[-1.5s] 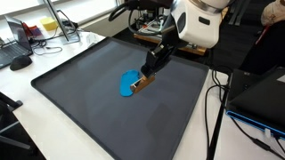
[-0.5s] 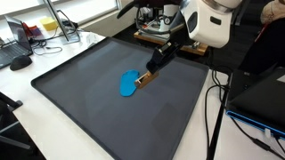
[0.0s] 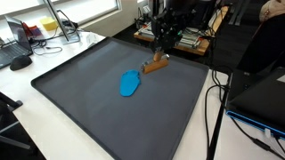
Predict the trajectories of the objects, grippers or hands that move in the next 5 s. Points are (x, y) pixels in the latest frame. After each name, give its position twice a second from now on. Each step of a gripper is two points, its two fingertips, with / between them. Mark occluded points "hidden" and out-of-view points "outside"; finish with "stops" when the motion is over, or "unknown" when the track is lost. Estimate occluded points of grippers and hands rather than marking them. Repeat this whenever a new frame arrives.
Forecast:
wooden hand roller: (155, 64) (146, 59) (136, 54) (126, 50) (118, 50) (119, 49) (125, 48) (129, 46) (134, 57) (134, 68) (133, 73)
gripper: (158, 44)/(168, 41) (148, 27)/(160, 27) (137, 23)/(149, 24) (123, 25)/(132, 27) (114, 24)/(121, 25) (113, 23)/(117, 25) (123, 19)/(127, 21) (123, 19)/(127, 21) (127, 30)/(129, 33) (128, 41)/(126, 46) (127, 50)/(124, 56)

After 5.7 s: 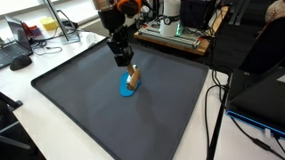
wooden hand roller: (133, 78) (132, 81) (132, 83) (131, 83) (131, 84) (130, 84) (129, 84) (128, 84) (127, 84) (126, 84) (125, 84)
gripper: (127, 54)/(124, 60) (126, 59)/(123, 65) (126, 62)/(123, 68) (126, 63)/(123, 69) (125, 63)/(122, 69) (124, 63)/(121, 69) (123, 63)/(120, 69) (122, 63)/(118, 69) (121, 63)/(117, 69) (120, 63)/(116, 69) (119, 63)/(115, 69)

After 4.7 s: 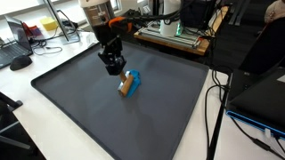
wooden hand roller: (125, 84) (124, 84) (124, 84) (123, 83) (121, 83) (120, 83) (118, 83) (117, 82) (116, 82) stops
gripper: (119, 63)/(115, 69) (118, 63)/(114, 69) (118, 63)/(113, 69) (117, 62)/(112, 68) (115, 62)/(111, 68) (114, 62)/(109, 68) (113, 62)/(108, 68) (111, 62)/(106, 67) (110, 62)/(106, 67) stops

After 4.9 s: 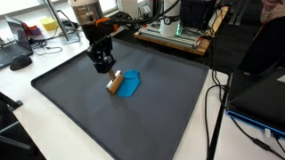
wooden hand roller: (114, 82) (113, 81) (112, 81) (110, 80) (107, 80) (103, 78) (94, 75) (87, 73) (87, 73) (89, 68) (92, 63)
gripper: (109, 62)/(104, 67) (108, 61)/(103, 67) (107, 61)/(102, 66) (105, 60)/(99, 65) (102, 59)/(96, 64) (99, 58)/(93, 63) (91, 56)/(85, 61) (85, 55)/(79, 59) (85, 54)/(80, 59) (87, 49)/(82, 53) (92, 39)/(88, 43)

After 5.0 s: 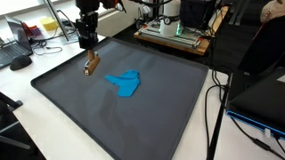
wooden hand roller: (92, 63) (100, 62) (109, 60) (120, 61) (123, 62) (123, 59) (117, 55) (107, 52) (99, 47) (97, 44) (101, 44)
gripper: (92, 39)/(88, 43) (102, 34)/(103, 38) (107, 32)/(113, 37) (114, 32)/(123, 34) (116, 31)/(125, 32) (116, 30)/(125, 31) (110, 24)/(119, 26) (95, 23)/(100, 25) (89, 20)/(89, 23) (91, 17)/(87, 20) (92, 15)/(88, 18)

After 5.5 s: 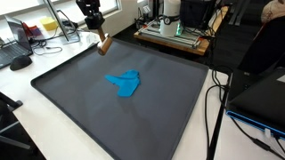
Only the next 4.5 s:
wooden hand roller: (104, 44) (108, 44) (114, 44) (117, 43) (118, 43) (121, 45) (125, 48) (131, 56) (134, 63) (134, 67)
gripper: (98, 19)/(94, 24) (102, 20)/(97, 24) (108, 20)/(102, 25) (113, 20)/(107, 25) (114, 19)/(109, 24) (120, 19)/(116, 25) (127, 20)/(126, 27) (136, 26)/(138, 33) (141, 38)/(144, 44) (143, 45)/(145, 51)

